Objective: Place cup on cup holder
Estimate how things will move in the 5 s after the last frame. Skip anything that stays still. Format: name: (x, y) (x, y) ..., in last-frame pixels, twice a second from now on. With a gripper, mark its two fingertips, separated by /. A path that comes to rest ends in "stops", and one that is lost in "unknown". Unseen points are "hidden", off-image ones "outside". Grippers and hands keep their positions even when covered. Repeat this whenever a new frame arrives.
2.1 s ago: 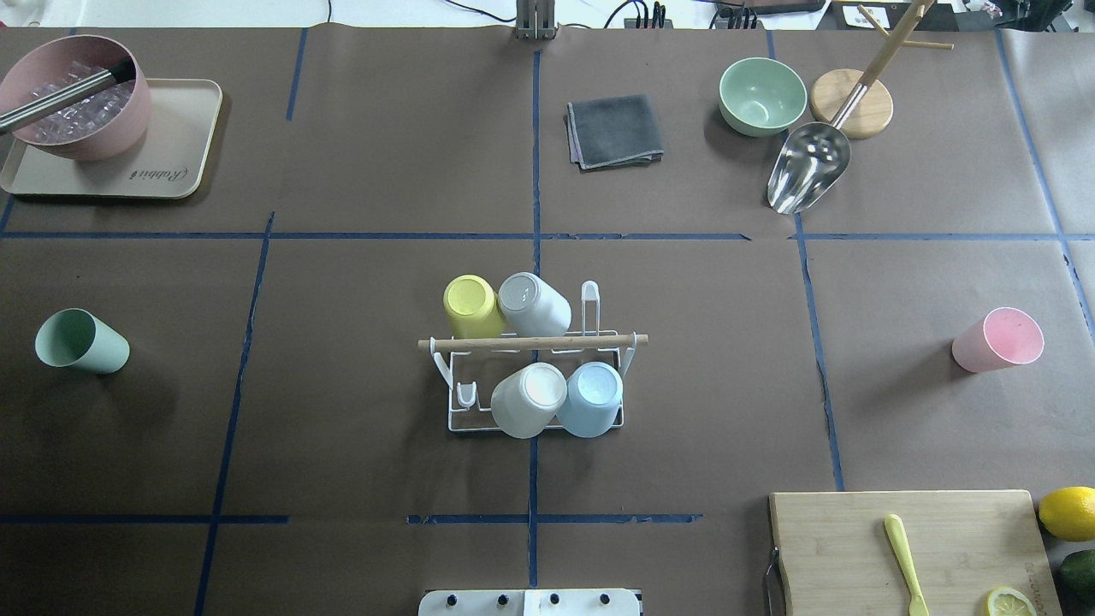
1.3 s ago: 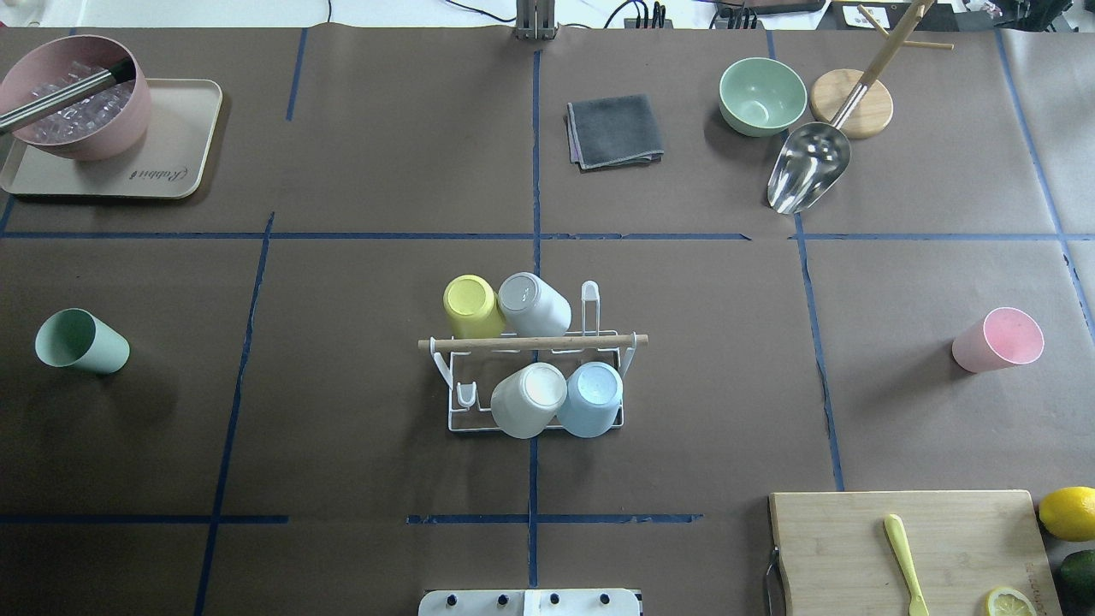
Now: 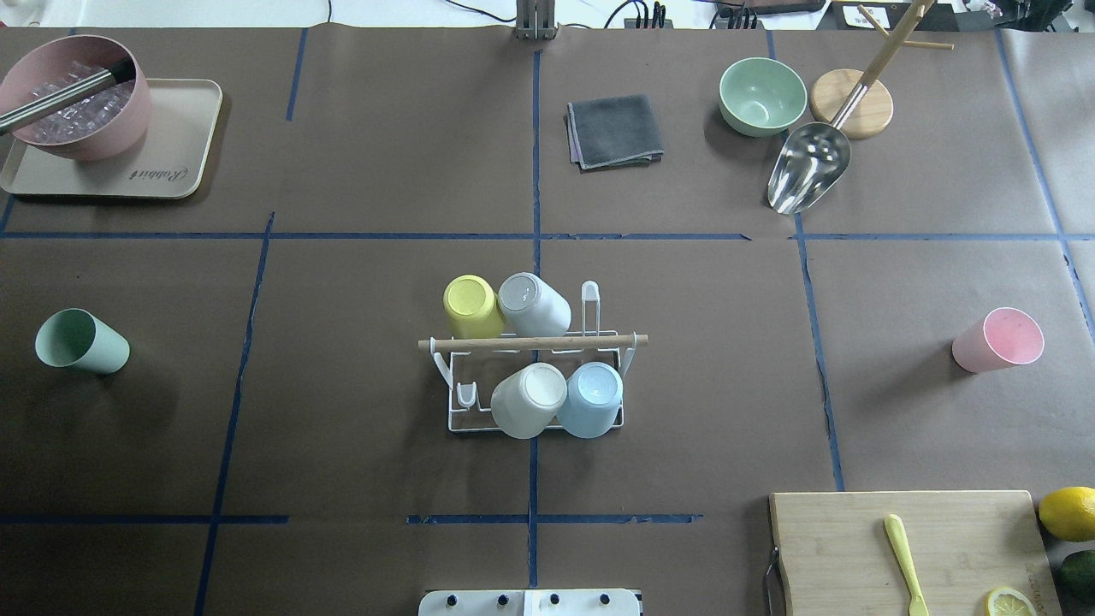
robot's left gripper: outside outside outside/(48, 198) (70, 217)/(124, 243) (94, 265)/(147, 289) (67, 293)/(126, 313) (60, 309)/(116, 329) (64, 325)/(120, 345) (46, 346)/(107, 364) (43, 357)/(103, 374) (68, 365)/(112, 376)
robot's right gripper: outside (1004, 234)/(1061, 207) (948, 260)/(995, 222) (947, 274)/(989, 233) (953, 306)/(993, 261) (949, 342)/(985, 296) (960, 349)/(994, 300) (965, 366)/(997, 316) (977, 374)/(1005, 322) (983, 388)/(1009, 334) (992, 394)/(1013, 340)

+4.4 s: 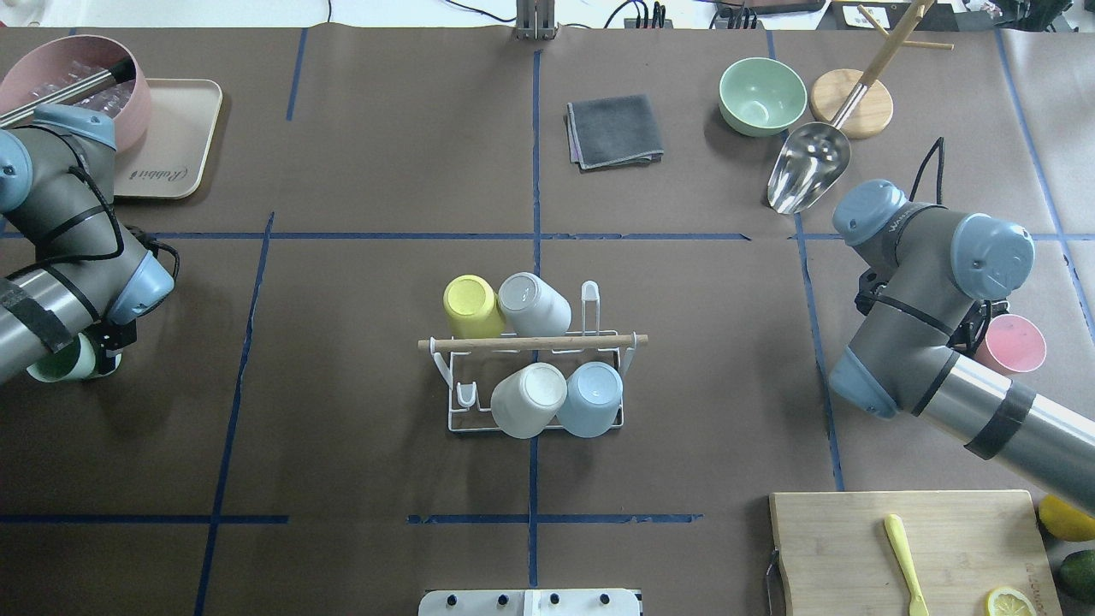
green cup: (75, 351) (89, 337) (104, 322) (140, 280) (202, 205) (295, 169) (363, 145) (412, 165) (425, 238) (424, 310) (438, 346)
pink cup: (1003, 346) (1004, 350) (1005, 355) (986, 350) (942, 332) (836, 285) (741, 222) (701, 218) (664, 233) (602, 260) (593, 262)
robot's left gripper: (41, 356)/(102, 373) (63, 367)/(108, 378) (80, 350)/(121, 361) (129, 282)/(166, 300) (196, 197)/(223, 227) (295, 155)/(315, 191) (368, 138)/(389, 178) (415, 134)/(437, 182) (443, 216)/(468, 272) (442, 281)/(467, 337) (452, 317)/(474, 372)
robot's right gripper: (982, 383)/(1009, 330) (989, 394)/(1011, 339) (995, 396)/(1014, 343) (998, 384)/(1013, 344) (940, 366)/(956, 326) (812, 312)/(830, 275) (715, 247)/(738, 212) (672, 236)/(691, 199) (635, 262)/(650, 218) (571, 286)/(592, 238) (561, 288)/(586, 241)

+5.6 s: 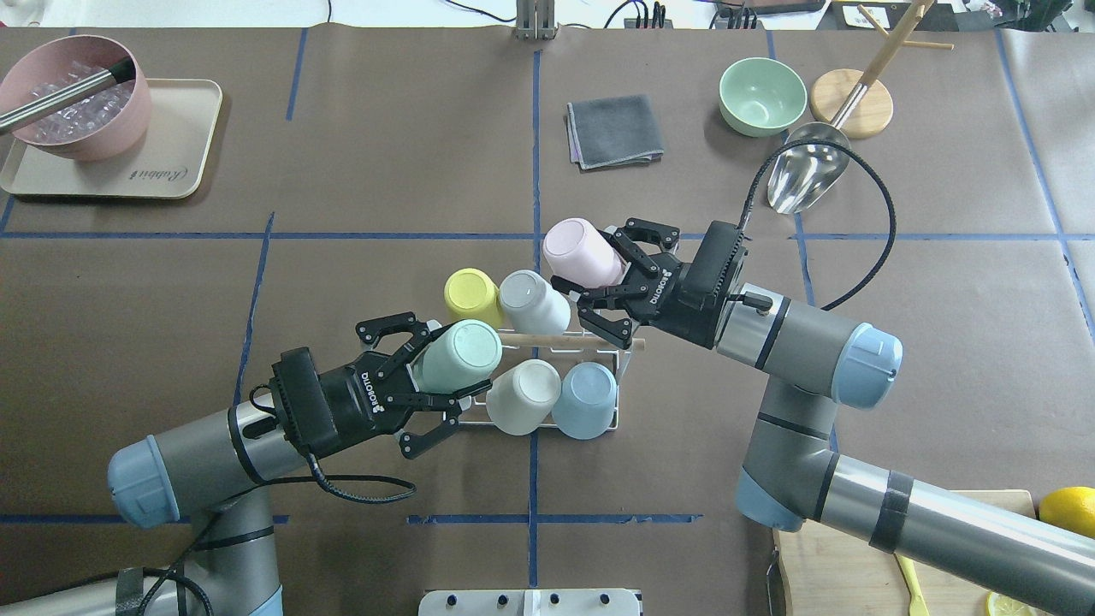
green cup: (457, 359) (458, 369) (456, 379) (457, 388) stops
pink cup: (583, 255) (579, 262) (578, 277) (584, 292) (590, 301) stops
robot's left gripper: (469, 328)/(491, 380) (472, 339)/(493, 391) (468, 343)/(488, 395) (452, 336)/(481, 410) (444, 311)/(476, 388) (429, 239)/(469, 316) (417, 184)/(463, 254) (360, 113)/(404, 179) (307, 100)/(351, 161) (211, 106)/(267, 163) (108, 143)/(170, 182)
robot's right gripper: (553, 279)/(579, 234) (548, 287)/(574, 242) (548, 296)/(572, 252) (551, 305)/(584, 244) (548, 292)/(584, 235) (555, 266)/(601, 218) (713, 246)/(759, 213) (943, 228)/(997, 224) outside outside outside

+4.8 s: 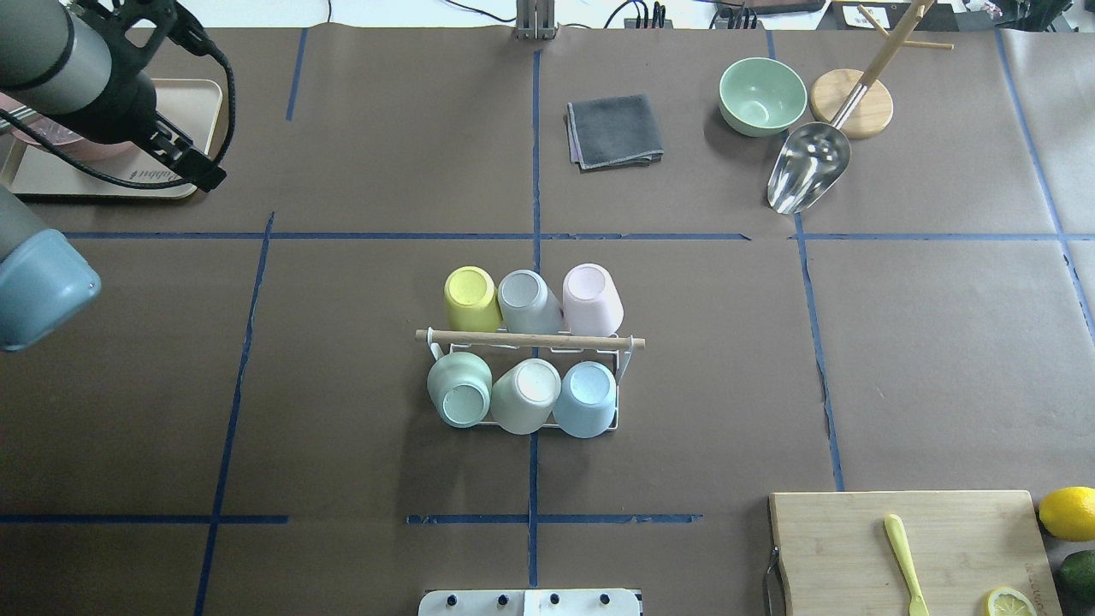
robot's left gripper: (155, 129)/(215, 179) (45, 156)/(111, 186) outside/(13, 223) outside outside outside outside outside outside outside outside

